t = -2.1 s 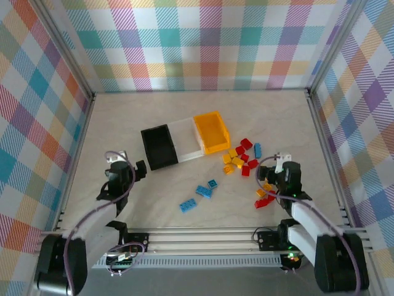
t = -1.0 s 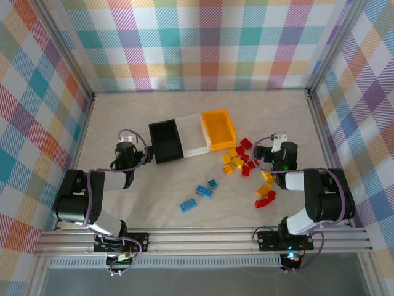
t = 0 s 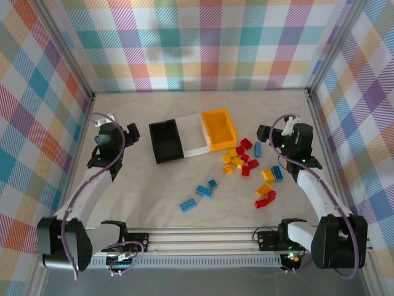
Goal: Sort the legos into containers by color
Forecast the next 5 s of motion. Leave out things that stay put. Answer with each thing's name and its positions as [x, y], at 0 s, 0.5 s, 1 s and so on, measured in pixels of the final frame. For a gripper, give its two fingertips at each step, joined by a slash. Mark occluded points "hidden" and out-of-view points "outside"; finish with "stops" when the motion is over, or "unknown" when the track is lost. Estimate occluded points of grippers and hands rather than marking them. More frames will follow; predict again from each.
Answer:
robot's left gripper: [108, 134]/[130, 126] [146, 152]/[167, 149] [174, 194]/[193, 205] [178, 203]/[194, 215] [179, 202]/[193, 213] [180, 204]/[188, 210] [182, 204]/[187, 208] [169, 180]/[175, 182] [162, 149]/[168, 150] [163, 142]/[170, 142] [164, 144]/[170, 144]
robot's right gripper: [261, 127]/[281, 131] [232, 164]/[250, 166] [227, 181]/[247, 181] [233, 175]/[254, 176] [231, 176]/[251, 178] [230, 176]/[250, 178] [229, 176]/[249, 178] [227, 177]/[247, 178] [225, 180]/[244, 182] [225, 181]/[244, 182] [226, 183]/[245, 185]

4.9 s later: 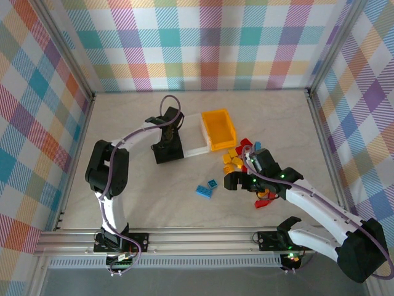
robot's left gripper: [164, 144]/[170, 144] [161, 143]/[173, 144] [176, 151]/[196, 156] [191, 188]/[210, 197] [197, 189]/[214, 198] [197, 190]/[210, 196] [197, 189]/[209, 195] [194, 187]/[206, 192] [187, 184]/[200, 188] [162, 164]/[175, 166] [162, 141]/[175, 143]
robot's right gripper: [226, 183]/[245, 185] [226, 184]/[245, 185] [230, 184]/[250, 185] [238, 181]/[259, 184] [238, 180]/[258, 183] [237, 180]/[256, 183] [236, 180]/[255, 183] [236, 181]/[255, 184] [235, 180]/[254, 183] [232, 180]/[250, 183] [231, 180]/[250, 183]

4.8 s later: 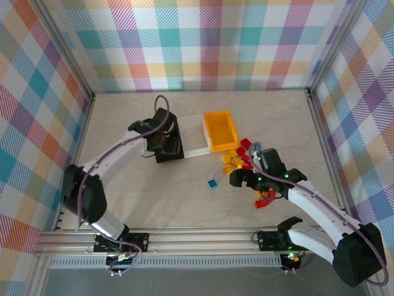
robot's left gripper: [160, 147]/[173, 148] [163, 140]/[176, 142] [161, 139]/[177, 141] [179, 146]/[197, 152] [201, 179]/[215, 188] [207, 178]/[219, 188] [206, 179]/[217, 188] [206, 179]/[216, 187] [206, 179]/[212, 184] [195, 181]/[201, 184] [166, 149]/[173, 150]
robot's right gripper: [231, 180]/[250, 183] [232, 181]/[250, 184] [231, 181]/[250, 184] [234, 181]/[254, 184] [238, 179]/[258, 182] [239, 180]/[259, 183] [238, 179]/[258, 183] [237, 178]/[256, 182] [236, 179]/[256, 182] [235, 178]/[255, 182] [233, 179]/[252, 182]

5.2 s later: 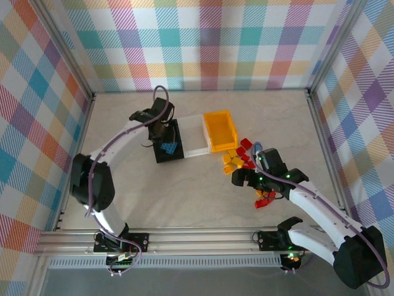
red brick: [262, 203] [262, 203] [262, 203] [260, 203] [259, 203] [259, 204] [259, 204] [259, 204] [255, 205] [250, 206] [247, 201]
long yellow brick: [264, 189] [264, 189] [263, 191] [260, 192] [252, 190] [252, 187] stops
robot's left gripper: [163, 137]/[170, 138] [166, 136]/[173, 137] [163, 136]/[174, 137] [161, 131]/[174, 131] [166, 144]/[180, 145] [171, 151]/[185, 153] [171, 153]/[186, 155] [170, 157]/[185, 158] stops
robot's right gripper: [234, 179]/[253, 183] [248, 183]/[270, 190] [251, 188]/[270, 198] [249, 188]/[267, 196] [241, 187]/[261, 194] [247, 201]/[264, 207] [248, 198]/[262, 203] [249, 198]/[261, 202] [243, 200]/[256, 203] [239, 200]/[249, 202] [243, 200]/[248, 201]

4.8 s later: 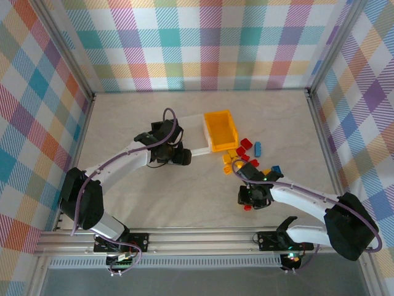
red brick: [250, 206] [242, 193] [232, 178] [209, 154] [195, 140] [193, 140] [191, 141] stops
long yellow brick: [251, 187] [251, 187] [251, 187] [251, 187] [251, 187] hidden hidden hidden [247, 186] [241, 194] [241, 194]
robot's left gripper: [172, 158]/[187, 159] [172, 159]/[187, 160] [165, 152]/[181, 153] [154, 160]/[170, 159] [152, 163]/[168, 162] [155, 166]/[172, 165] [184, 176]/[200, 180] [190, 175]/[207, 179] [188, 174]/[206, 179] [187, 174]/[205, 179] [166, 164]/[185, 164]
robot's right gripper: [242, 201]/[249, 202] [242, 198]/[247, 199] [225, 171]/[230, 172] [198, 140]/[202, 139] [187, 137]/[191, 136] [189, 139]/[199, 138] [242, 185]/[255, 185] [255, 189]/[266, 192] [253, 188]/[260, 190] [249, 184]/[254, 185] [217, 155]/[221, 156]

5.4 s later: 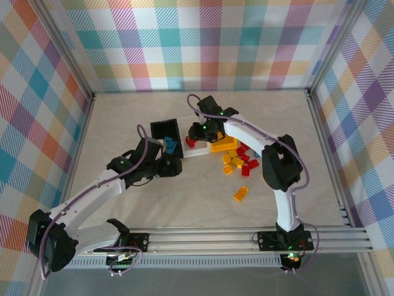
black bin: [167, 141] [167, 141] [167, 141] [167, 141] [167, 141] [167, 141] [172, 148] [180, 159] [179, 159] [175, 158] [170, 156]
white bin: [193, 136] [193, 136] [193, 136] [193, 136] [193, 136] [193, 136] [199, 143] [207, 155] [207, 157] [204, 157] [198, 155]
yellow bin: [220, 131] [220, 131] [220, 131] [220, 131] [220, 131] [220, 131] [227, 138] [237, 152] [237, 156] [234, 157] [228, 154]
long blue brick: [172, 147] [172, 147] [172, 147] [172, 147] [172, 147] [172, 147] [177, 154] [185, 164] [186, 165] [187, 165] hidden
red brick: [190, 141] [187, 136] [187, 136] [187, 136] [187, 136] [187, 136] [192, 141] [201, 151] [202, 157] [199, 160] [192, 158]
red brick: [195, 139] [197, 145] [197, 145] [197, 145] [197, 145] [197, 145] [201, 149] [207, 158] [206, 165] [202, 168] [196, 166]
long yellow brick: [241, 194] [241, 194] [241, 194] [241, 194] hidden hidden [220, 138] hidden hidden hidden hidden
robot's left gripper: [159, 168]/[178, 166] [164, 172]/[183, 171] [174, 175]/[192, 176] [173, 175]/[192, 176] [173, 175]/[192, 176] [171, 179]/[190, 180] [171, 179]/[190, 180] [179, 180]/[198, 181] [182, 177]/[201, 179] [179, 175]/[198, 177] [172, 176]/[191, 177]
robot's right gripper: [192, 138]/[198, 138] [199, 144]/[211, 144] [236, 194]/[257, 197] [234, 193]/[249, 196] [238, 190]/[245, 191] [218, 133]/[224, 134] [214, 133]/[225, 133] [236, 158]/[248, 159] [232, 158]/[243, 159] [219, 152]/[231, 153] [206, 144]/[218, 145]

